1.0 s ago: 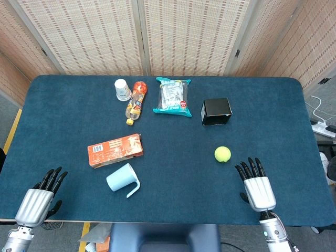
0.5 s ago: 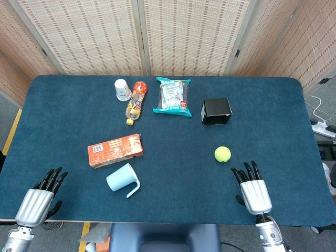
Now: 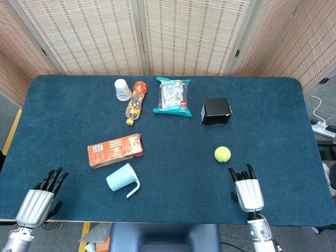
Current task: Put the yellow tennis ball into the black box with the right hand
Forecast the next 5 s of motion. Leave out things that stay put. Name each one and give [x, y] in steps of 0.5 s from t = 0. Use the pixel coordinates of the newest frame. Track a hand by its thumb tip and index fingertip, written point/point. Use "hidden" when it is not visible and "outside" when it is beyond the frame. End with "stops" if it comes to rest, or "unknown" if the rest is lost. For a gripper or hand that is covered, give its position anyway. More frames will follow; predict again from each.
yellow tennis ball: [223, 154] [223, 154] [222, 154] [220, 150] [216, 146] [214, 140] [212, 134] [210, 127] [213, 123] [212, 119] [211, 112]
left robot hand: [61, 202]/[68, 173] [61, 201]/[68, 173] [60, 201]/[67, 172] [60, 201]/[67, 172] [60, 201]/[66, 172] [58, 200]/[65, 171] [57, 199]/[63, 170] [55, 197]/[60, 168] [53, 195]/[57, 167] [49, 194]/[52, 165] [50, 194]/[54, 165]
right robot hand: [232, 193]/[228, 167] [225, 186]/[223, 168] [220, 178]/[220, 166] [217, 168]/[216, 158] [215, 163]/[214, 154] [213, 157]/[212, 149] [211, 151]/[210, 143] [210, 144]/[209, 136] [210, 140]/[210, 132] [209, 135]/[208, 128] [209, 135]/[208, 128]

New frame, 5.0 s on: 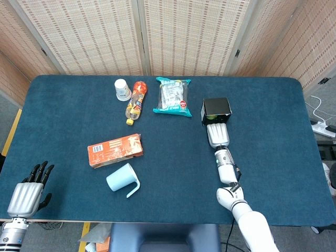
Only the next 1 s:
right robot hand: [209, 135]/[208, 128] [205, 140]/[204, 130] [206, 151]/[203, 132]

